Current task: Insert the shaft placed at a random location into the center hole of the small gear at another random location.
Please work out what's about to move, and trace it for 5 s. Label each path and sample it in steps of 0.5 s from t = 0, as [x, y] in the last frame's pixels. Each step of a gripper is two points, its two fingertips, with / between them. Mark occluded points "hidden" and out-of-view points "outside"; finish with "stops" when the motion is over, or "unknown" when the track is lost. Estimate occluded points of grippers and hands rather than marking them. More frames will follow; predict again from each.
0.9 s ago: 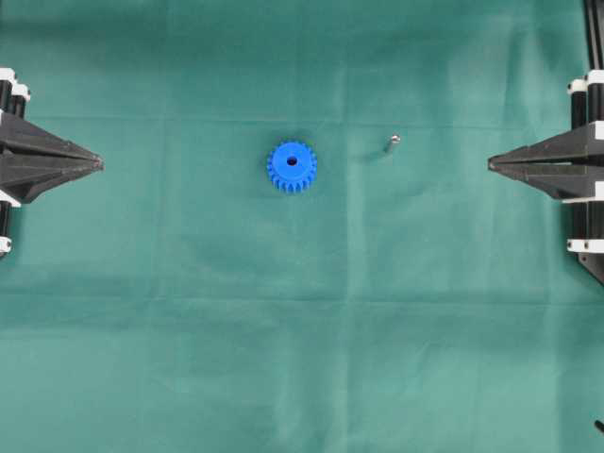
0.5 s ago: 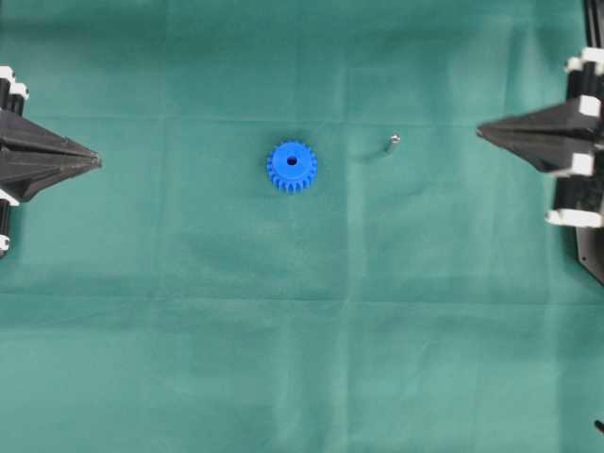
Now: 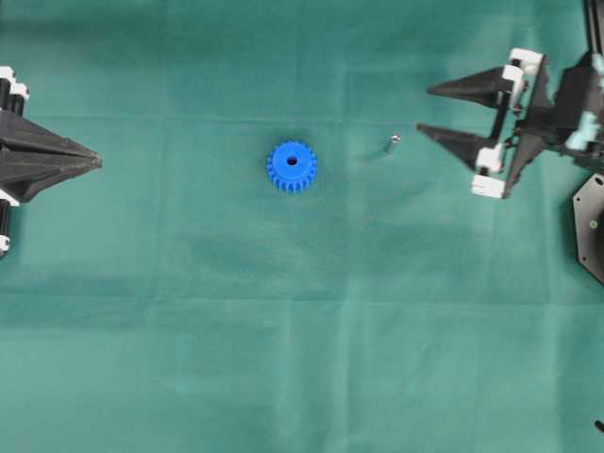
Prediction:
small metal shaft: [393, 144] [393, 144] [393, 144] [391, 144] [393, 137] [385, 134] [334, 142] [294, 147] [286, 156] [286, 156] [289, 151]
right gripper: [427, 91]/[416, 126] [400, 111]/[389, 141] [388, 125]/[382, 142] [385, 131]/[382, 140] [388, 124]/[385, 134] [378, 120]/[375, 130] [325, 126]/[323, 137] [281, 133]/[280, 143] [273, 142]/[271, 154] [272, 141]/[270, 153] [275, 137]/[273, 148]

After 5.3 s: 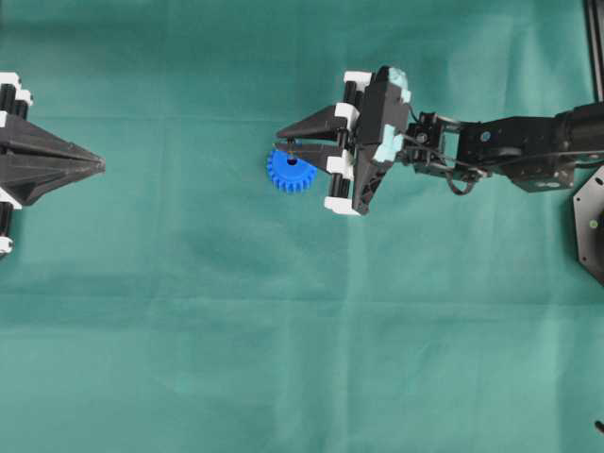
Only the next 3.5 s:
small metal shaft: [291, 149] [291, 155] [291, 156] [292, 160] stops
right gripper: [277, 134]/[275, 145] [277, 142]/[276, 152] [278, 143]/[276, 154] [279, 148]/[278, 159] [281, 149]/[278, 165] [282, 137]/[276, 168] [293, 124]/[285, 165] [322, 118]/[315, 161]

